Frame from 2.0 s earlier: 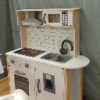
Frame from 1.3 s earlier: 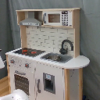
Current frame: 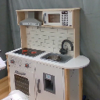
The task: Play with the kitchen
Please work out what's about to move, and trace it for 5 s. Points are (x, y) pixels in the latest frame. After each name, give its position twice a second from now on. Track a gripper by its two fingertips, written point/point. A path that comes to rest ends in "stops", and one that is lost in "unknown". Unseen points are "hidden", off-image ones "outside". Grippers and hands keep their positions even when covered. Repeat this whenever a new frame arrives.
gripper: (1, 51)/(6, 58) (2, 50)/(7, 57) (2, 49)/(8, 54) (2, 48)/(8, 53) (3, 47)/(9, 50) (4, 43)/(10, 45) (6, 38)/(12, 40) (8, 34)/(15, 35) (11, 31)/(18, 32) (15, 28)/(22, 29) (19, 26)/(27, 27)

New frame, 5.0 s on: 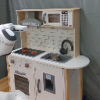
gripper: (19, 26)/(27, 27) (25, 25)/(33, 25) (29, 23)/(37, 24) (34, 23)/(41, 24) (36, 24)/(44, 24) (40, 23)/(47, 23) (41, 21)/(49, 22) (41, 21)/(48, 22) (45, 22)/(45, 22) (43, 22)/(43, 22) (43, 22)/(43, 22)

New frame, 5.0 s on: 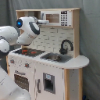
gripper: (43, 22)/(43, 22) (42, 22)/(42, 22) (42, 23)/(42, 23) (35, 23)/(43, 24) (27, 27)/(35, 28) (19, 32)/(27, 33) (11, 37)/(19, 38) (5, 43)/(13, 44) outside/(7, 51) outside/(3, 57) outside/(0, 63)

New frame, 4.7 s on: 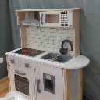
gripper: outside/(2, 59) outside outside outside outside/(1, 77) outside/(2, 80) outside/(1, 78) outside/(0, 75) outside outside outside

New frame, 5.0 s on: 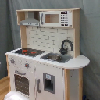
gripper: outside outside outside outside/(4, 41) outside/(8, 36) (4, 30)/(12, 31) (9, 25)/(17, 27) (13, 22)/(21, 23) (19, 19)/(27, 20) (25, 21)/(33, 21) (33, 23)/(41, 23)

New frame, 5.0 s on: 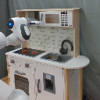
gripper: (33, 23)/(41, 23) (41, 23)/(49, 23) (39, 23)/(47, 23) (43, 23)/(43, 23) (43, 23)/(43, 23) (39, 23)/(47, 23) (39, 22)/(47, 23) (42, 23)/(42, 23) (41, 23)/(41, 23) (40, 23)/(40, 23) (35, 23)/(44, 23)

